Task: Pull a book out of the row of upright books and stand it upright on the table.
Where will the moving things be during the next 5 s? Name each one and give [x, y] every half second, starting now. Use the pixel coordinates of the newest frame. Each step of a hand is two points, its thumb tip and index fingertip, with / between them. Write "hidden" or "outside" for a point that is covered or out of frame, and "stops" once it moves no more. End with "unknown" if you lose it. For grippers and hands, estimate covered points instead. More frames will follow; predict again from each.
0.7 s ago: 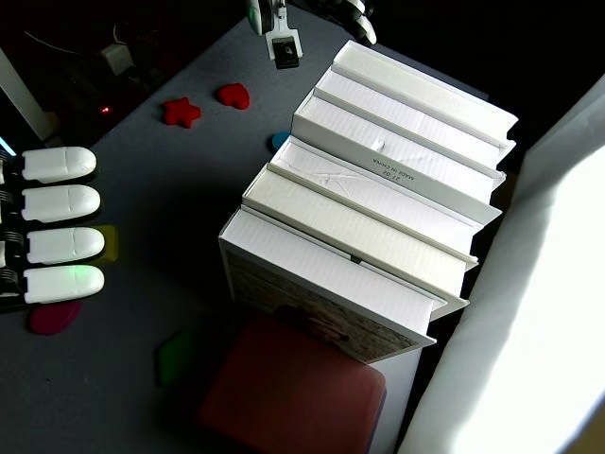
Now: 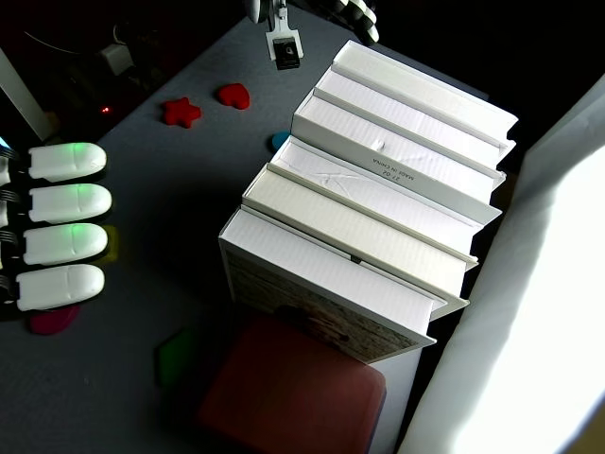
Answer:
white book with dark blue cover: [365, 214] [365, 214] [365, 214] [346, 201] [295, 178] [270, 168] [270, 168] [270, 168] [256, 162] [238, 153] [183, 145]
left robot hand: [11, 288]/[103, 281] [94, 264]/[226, 242] [169, 243]/[329, 211] [164, 207]/[324, 157] [103, 177]/[256, 110] [89, 180]/[230, 98] [118, 193]/[253, 92] [147, 206]/[277, 86] [171, 188]/[259, 83] [194, 163]/[230, 80] [130, 134]/[163, 63]
right robot hand: [256, 22]/[376, 42] [259, 28]/[378, 47] [261, 33]/[379, 51] [262, 33]/[379, 52] [262, 34]/[381, 50] [264, 36]/[378, 50] [266, 39]/[372, 52] [267, 42]/[366, 54] [267, 44]/[360, 54] [267, 45]/[354, 52] [268, 48]/[354, 53]

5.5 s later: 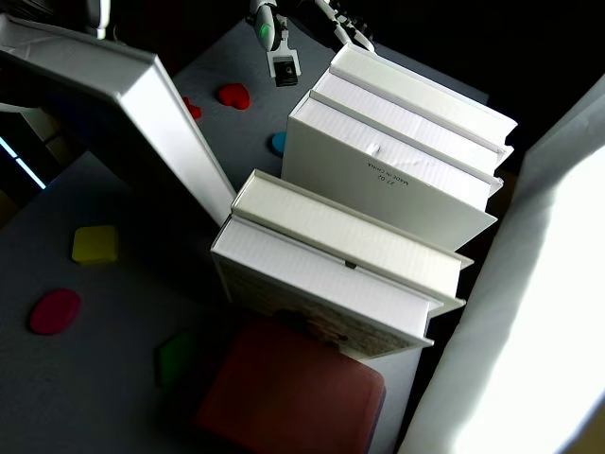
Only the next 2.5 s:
white book with dark blue cover: [128, 137] [143, 157] [170, 166] [194, 170] stops
left robot hand: [66, 106]/[96, 45] [66, 125]/[125, 85] [87, 130]/[193, 99] [104, 124]/[259, 88] [63, 147]/[219, 84] [17, 236]/[134, 189]
right robot hand: [269, 50]/[354, 53] [271, 53]/[354, 54] [272, 54]/[354, 54] [272, 54]/[353, 55] [267, 44]/[372, 54] [262, 29]/[383, 44]

